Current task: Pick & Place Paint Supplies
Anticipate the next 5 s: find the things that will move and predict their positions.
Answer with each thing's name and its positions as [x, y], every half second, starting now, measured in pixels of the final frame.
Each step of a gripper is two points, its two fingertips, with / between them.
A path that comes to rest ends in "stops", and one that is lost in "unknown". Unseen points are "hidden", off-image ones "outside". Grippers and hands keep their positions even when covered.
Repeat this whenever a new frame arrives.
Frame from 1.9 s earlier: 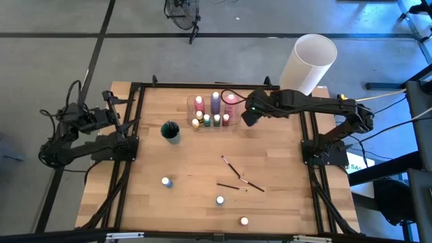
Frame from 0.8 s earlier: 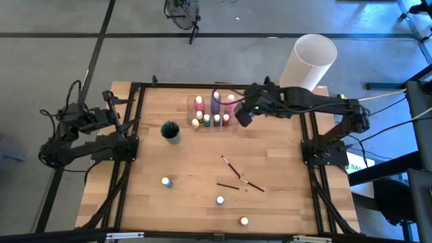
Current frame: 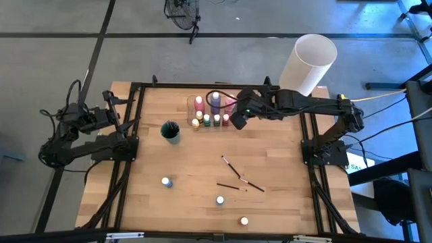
clear plastic tray: [214, 112] [214, 112] [214, 112] [214, 112] [217, 112] [221, 113] [223, 113] [224, 113] [225, 113] [228, 114] [229, 114]
dark pink paint bottle: [199, 105] [199, 105] [199, 105] [199, 105] [202, 106] [205, 106] [207, 107] [209, 107] [210, 107] [213, 108] [213, 108]
purple paint bottle: [215, 103] [215, 103] [215, 103] [215, 103] [218, 103] [220, 103] [222, 103] [223, 103] [224, 103] [228, 104] [228, 104]
bright pink paint bottle: [229, 105] [229, 105] hidden hidden hidden hidden hidden hidden hidden [242, 104] hidden
small yellow paint bottle: [199, 117] [199, 117] [199, 117] [199, 117] [203, 117] [206, 118] [209, 118] [211, 119] [211, 119] [215, 120] [215, 120]
small ochre paint bottle: [196, 125] [196, 125] [196, 125] [196, 125] [200, 125] [204, 126] [206, 127] [209, 127] [209, 127] stops
small teal paint bottle: [207, 120] [207, 120] [207, 120] [207, 120] [210, 120] [214, 121] [217, 121] [219, 121] [219, 121] [223, 122] [223, 123]
small dark green paint bottle: [217, 120] [217, 120] [217, 120] [217, 120] [220, 120] [224, 120] [226, 120] [228, 120] [228, 120] hidden hidden

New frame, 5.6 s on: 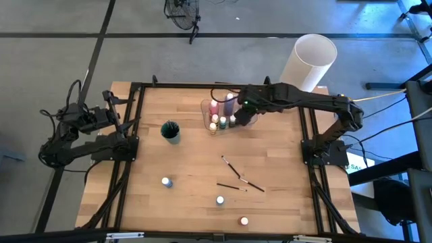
robot's right gripper: [245, 107]/[249, 103] [259, 104]/[263, 100] [245, 100]/[248, 96] [235, 97]/[238, 93] [232, 100]/[235, 95] [230, 101]/[233, 97] [229, 101]/[232, 97] [227, 103]/[230, 99] [226, 105]/[228, 101] stops

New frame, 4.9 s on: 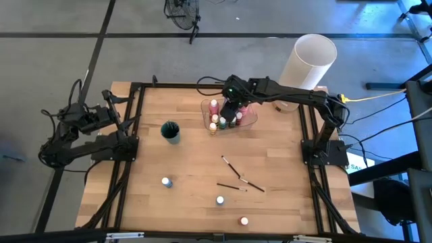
robot's right gripper: [225, 105]/[228, 101] [225, 108]/[228, 104] [224, 108]/[227, 104] [222, 107]/[225, 103] [222, 107]/[225, 103] [222, 108]/[225, 104] [221, 109]/[225, 103] [221, 111]/[227, 103] [226, 109]/[231, 101] [229, 112]/[234, 104] [239, 145]/[243, 136]

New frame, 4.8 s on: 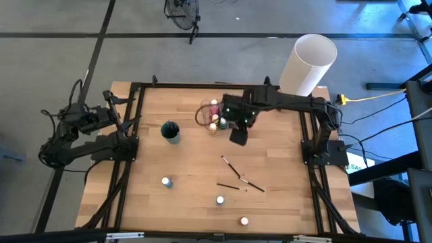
robot's right gripper: [236, 136]/[239, 126] [243, 153]/[247, 143] [243, 178]/[248, 169] [237, 186]/[242, 179] [237, 183]/[243, 176] [237, 182]/[243, 175] [239, 183]/[244, 176] [238, 183]/[243, 176] [237, 185]/[243, 178] stops

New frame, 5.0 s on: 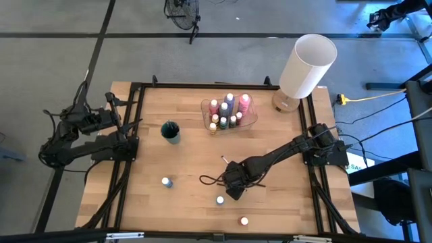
robot's right gripper: [237, 187]/[243, 180] [237, 186]/[242, 179] [237, 184]/[242, 177] [238, 185]/[243, 178] [238, 183]/[243, 176] [239, 181]/[243, 176] [239, 179]/[243, 174] [239, 176]/[243, 172] [242, 176]/[246, 172] [242, 173]/[247, 170] [241, 172]/[244, 169]

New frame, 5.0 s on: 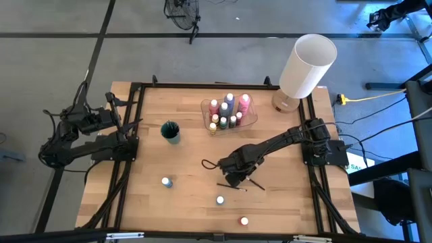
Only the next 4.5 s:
robot's left gripper: [139, 102]/[143, 118] [139, 102]/[143, 118] [139, 102]/[143, 118] [139, 102]/[143, 118] [139, 102]/[143, 118] [139, 104]/[143, 120] [144, 114]/[141, 131] [160, 123]/[155, 139] [168, 128]/[163, 144] [178, 127]/[176, 143]
robot's right gripper: [241, 172]/[244, 169] [240, 171]/[243, 168] [239, 172]/[243, 168] [241, 171]/[242, 170] [241, 171]/[241, 171] [243, 164]/[243, 164] [225, 148]/[225, 148] [192, 149]/[192, 149] [175, 141]/[175, 141] [170, 134]/[170, 134]

